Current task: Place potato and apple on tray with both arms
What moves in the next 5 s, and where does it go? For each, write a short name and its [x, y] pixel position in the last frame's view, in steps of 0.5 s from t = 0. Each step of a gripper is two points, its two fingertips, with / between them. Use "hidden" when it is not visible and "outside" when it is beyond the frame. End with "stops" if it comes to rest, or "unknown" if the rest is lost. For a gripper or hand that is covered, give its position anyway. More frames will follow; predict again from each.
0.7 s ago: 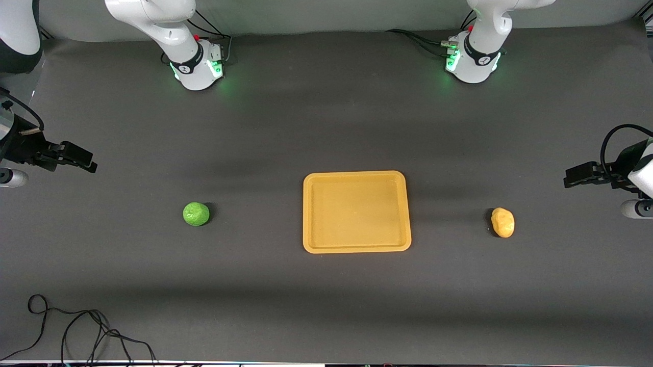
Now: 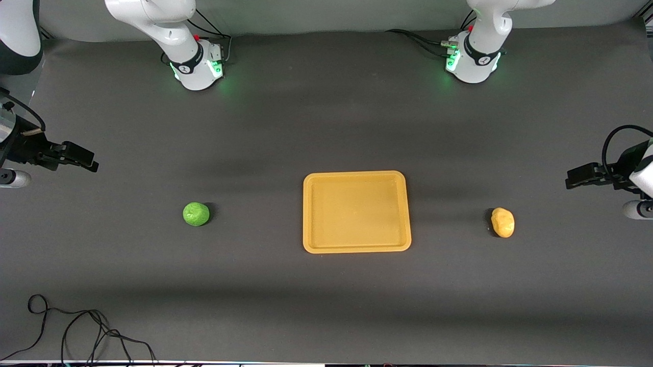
robot's left gripper: [569, 184]/[613, 185] [544, 205]/[581, 205] [507, 213]/[536, 213] [494, 221]/[518, 221] [496, 224]/[514, 224] [459, 218]/[479, 216] [385, 206]/[403, 204] [385, 206]/[403, 204] [386, 208]/[404, 207] [383, 212]/[406, 210] [402, 211]/[431, 208]
robot's right gripper: [59, 167]/[96, 169] [60, 167]/[97, 168] [61, 166]/[98, 168] [61, 166]/[98, 167] [74, 167]/[111, 166] [87, 166]/[124, 165] [105, 165]/[143, 162] [119, 174]/[154, 172] [138, 184]/[170, 183] [163, 203]/[192, 201] [178, 212]/[204, 211]

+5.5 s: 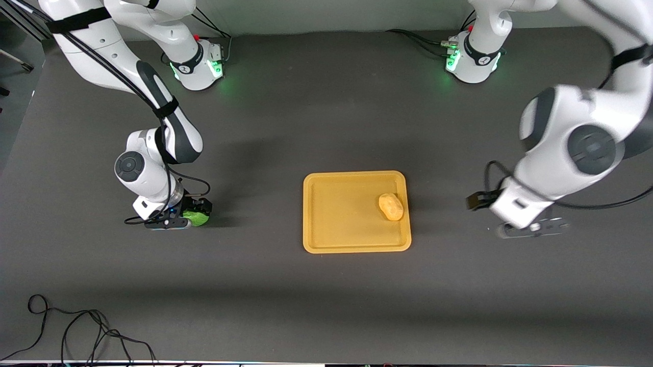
green apple: [196, 214] [188, 216] [193, 204] [269, 194] [341, 198] [349, 213] stops
robot's left gripper: [475, 207]/[511, 204] [516, 181]/[556, 178] [539, 168]/[579, 167] [548, 159]/[589, 159] [555, 160]/[598, 160] [553, 162]/[595, 162] [553, 162]/[595, 163] [553, 164]/[594, 164] [552, 163]/[593, 164] [562, 163]/[603, 163] [564, 163]/[605, 162]
robot's right gripper: [184, 214]/[207, 213] [179, 218]/[200, 217] [160, 202]/[186, 202] [262, 190]/[288, 194] [327, 201]/[351, 206] [337, 212]/[358, 216] [336, 211]/[363, 215] [310, 197]/[341, 206] [222, 189]/[260, 197] [92, 169]/[133, 172] [43, 162]/[83, 164]

